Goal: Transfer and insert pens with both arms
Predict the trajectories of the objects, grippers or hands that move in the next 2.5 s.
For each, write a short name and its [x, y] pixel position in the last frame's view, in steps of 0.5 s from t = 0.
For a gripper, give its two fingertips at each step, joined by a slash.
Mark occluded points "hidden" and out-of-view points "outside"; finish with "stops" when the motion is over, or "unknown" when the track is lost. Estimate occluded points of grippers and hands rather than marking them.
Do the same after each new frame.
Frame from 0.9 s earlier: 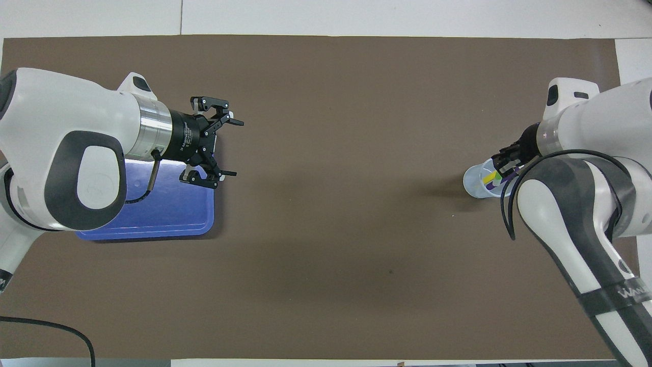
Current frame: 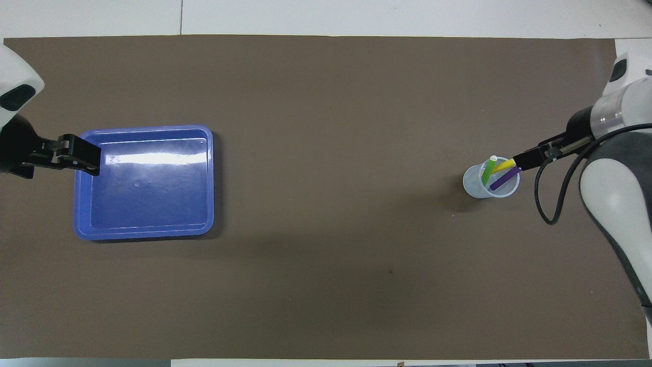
robot's right gripper: [559, 141]/[518, 161] outside/[601, 157] outside/[608, 169] [641, 166]/[586, 171] [629, 168]/[574, 173] [631, 165]/[576, 170]

